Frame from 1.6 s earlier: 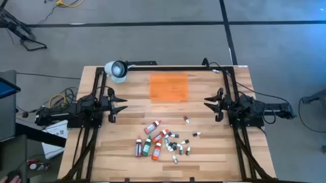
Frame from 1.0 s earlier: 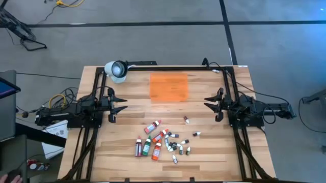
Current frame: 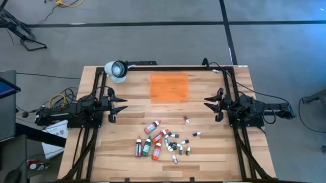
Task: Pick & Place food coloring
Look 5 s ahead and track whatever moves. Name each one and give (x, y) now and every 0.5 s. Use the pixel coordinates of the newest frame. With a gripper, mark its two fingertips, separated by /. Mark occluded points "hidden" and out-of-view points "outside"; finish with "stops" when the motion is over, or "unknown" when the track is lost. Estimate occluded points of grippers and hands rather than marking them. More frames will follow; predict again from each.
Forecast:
robot's left gripper: (127, 101)/(128, 106) (127, 101)/(128, 106) (127, 100)/(127, 105) (127, 100)/(127, 104) (127, 100)/(127, 104) (128, 102)/(127, 105) (127, 97)/(127, 100) (126, 96)/(127, 99) (126, 95)/(127, 99) (127, 95)/(127, 99) (155, 108)/(154, 113)

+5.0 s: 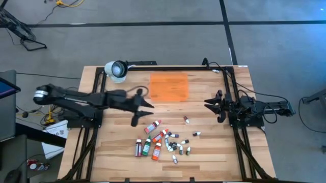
pink food coloring bottle: (152, 127) (152, 127) (152, 127) (152, 127) (152, 127) (150, 128) (149, 128) (147, 129) (145, 126) stops
robot's left gripper: (155, 108)/(154, 113) (153, 115)/(155, 120) (157, 118)/(158, 123) (157, 119)/(158, 123) (156, 120)/(158, 124) (154, 121)/(155, 125) (151, 120)/(153, 124) (150, 121)/(152, 125) (152, 122)/(152, 125) (152, 123)/(152, 127) (148, 121)/(148, 128)

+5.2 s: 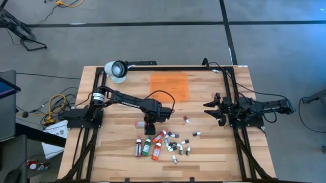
pink food coloring bottle: (143, 124) (143, 124) (143, 124) (143, 124) (149, 123) (158, 118) (165, 112) hidden (162, 83) (157, 85) (156, 85)
robot's left gripper: (148, 122)/(148, 128) (148, 122)/(148, 126) (148, 122)/(148, 126) (149, 122)/(149, 126) (152, 122)/(152, 126) (164, 119)/(164, 123) (176, 101)/(175, 105) (176, 87)/(176, 91) (170, 78)/(170, 82) (159, 82)/(159, 86) (161, 81)/(162, 85)

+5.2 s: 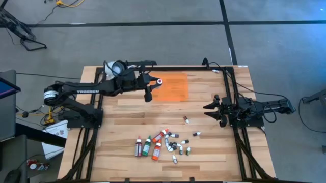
pink food coloring bottle: (158, 84) (155, 79) (153, 77) (153, 77) (159, 76) stops
robot's left gripper: (160, 79)/(161, 83) (156, 73)/(158, 76) (153, 72)/(155, 75) (153, 71)/(155, 75) (161, 71)/(163, 74) (159, 71)/(160, 74) (160, 73)/(161, 76) (159, 70)/(160, 73) (159, 70)/(161, 73) (160, 71)/(162, 74) (157, 73)/(159, 75)

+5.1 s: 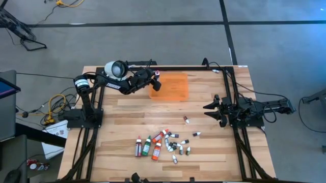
robot's left gripper: (156, 72)/(159, 75) (155, 72)/(157, 74) (158, 75)/(161, 77) (157, 74)/(160, 76) (156, 74)/(160, 77) (154, 72)/(159, 75) (156, 72)/(161, 76) (156, 69)/(161, 73) (146, 84)/(148, 89) (150, 88)/(151, 93) (153, 87)/(154, 92)

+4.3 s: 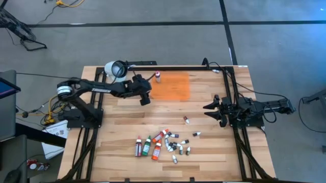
dark red food coloring bottle: (139, 147) (139, 147) (139, 147) (139, 147) (139, 147) (139, 147) (139, 147) (144, 141) (154, 131) (158, 124) (161, 119)
green food coloring bottle: (147, 146) (147, 146) (147, 146) (147, 146) (147, 146) (147, 146) (147, 146) (151, 146) stops
robot's left gripper: (148, 86)/(150, 92) (152, 88)/(153, 93) (151, 86)/(153, 91) (144, 103)/(146, 109) (143, 121)/(143, 128) (133, 139)/(134, 145) (133, 153)/(135, 159) (142, 146)/(143, 152) (150, 132)/(151, 138) (156, 123)/(156, 129) (157, 120)/(157, 126)
robot's right gripper: (204, 113)/(203, 108) (204, 113)/(203, 108) (204, 113)/(203, 108) (204, 113)/(203, 108) (204, 121)/(201, 116) (192, 129)/(191, 125) (187, 133)/(185, 129) (187, 134)/(186, 129) (188, 134)/(187, 130) (188, 133)/(187, 129) (187, 126)/(187, 122)

